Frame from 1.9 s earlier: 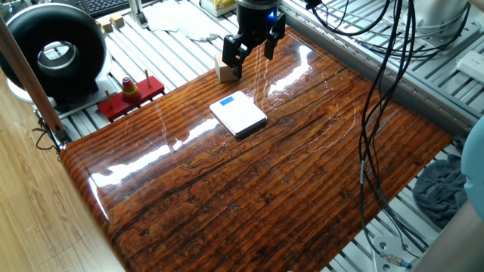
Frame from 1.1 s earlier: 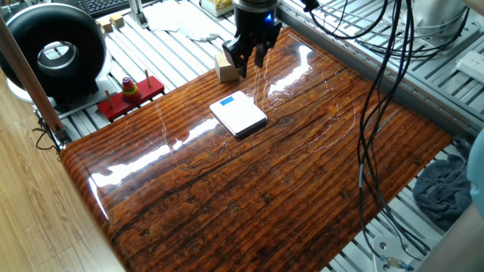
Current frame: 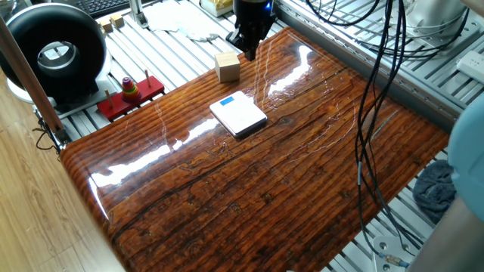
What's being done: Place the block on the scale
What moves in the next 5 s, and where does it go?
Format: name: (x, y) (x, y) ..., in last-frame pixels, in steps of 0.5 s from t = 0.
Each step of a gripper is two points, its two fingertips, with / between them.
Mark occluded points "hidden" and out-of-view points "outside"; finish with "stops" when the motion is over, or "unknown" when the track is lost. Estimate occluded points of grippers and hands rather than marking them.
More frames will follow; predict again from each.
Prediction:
gripper: (250, 58)/(250, 58) (252, 51)/(252, 51) (252, 50)/(252, 49) (250, 47)/(250, 47) (252, 44)/(253, 43) (247, 43)/(250, 40) (244, 42)/(246, 39) (241, 36)/(244, 31) (231, 37)/(238, 33) stops

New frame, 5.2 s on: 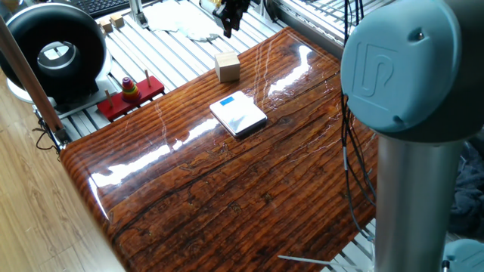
gripper: (226, 36)/(234, 29) (225, 40)/(227, 28) (225, 42)/(222, 30) (229, 46)/(223, 34) (231, 53)/(225, 40) (231, 58)/(224, 43) (229, 57)/(219, 40) (227, 58)/(217, 41) (227, 60)/(216, 43) (228, 54)/(218, 37) (225, 55)/(216, 38)

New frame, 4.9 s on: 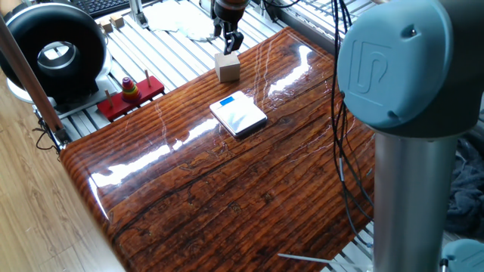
gripper: (227, 53)/(218, 36) (224, 57)/(216, 42) (233, 59)/(223, 44) (230, 65)/(221, 49) (228, 63)/(220, 46) (231, 63)/(223, 46) (233, 68)/(225, 51) (232, 71)/(226, 55) (231, 72)/(225, 57) (230, 70)/(226, 59) (232, 63)/(230, 56)

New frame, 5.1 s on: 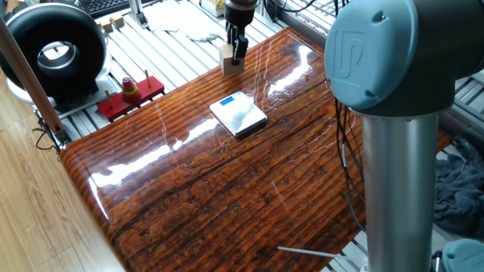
wooden block: (231, 60) (230, 59) (228, 59) (224, 60) (222, 57) (224, 57) (228, 60) (230, 65) (232, 73) (234, 82) (235, 90)
gripper: (232, 61)/(231, 56) (233, 58)/(233, 55) (226, 61)/(227, 58) (224, 59)/(224, 59) (222, 57)/(223, 57) (224, 54)/(224, 54) (229, 57)/(229, 57) (229, 64)/(230, 64) (231, 73)/(231, 73) (234, 81)/(235, 80) (235, 89)/(235, 89)

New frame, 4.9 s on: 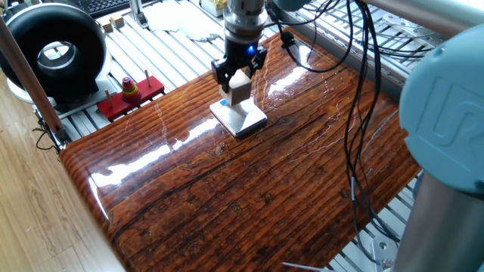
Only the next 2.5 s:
wooden block: (235, 88) (236, 95) (237, 99) (237, 101) stops
gripper: (235, 87)/(236, 87) (236, 93)/(236, 93) (236, 98)/(239, 96) (228, 101)/(244, 94) (219, 101)/(244, 89) (221, 94)/(241, 83)

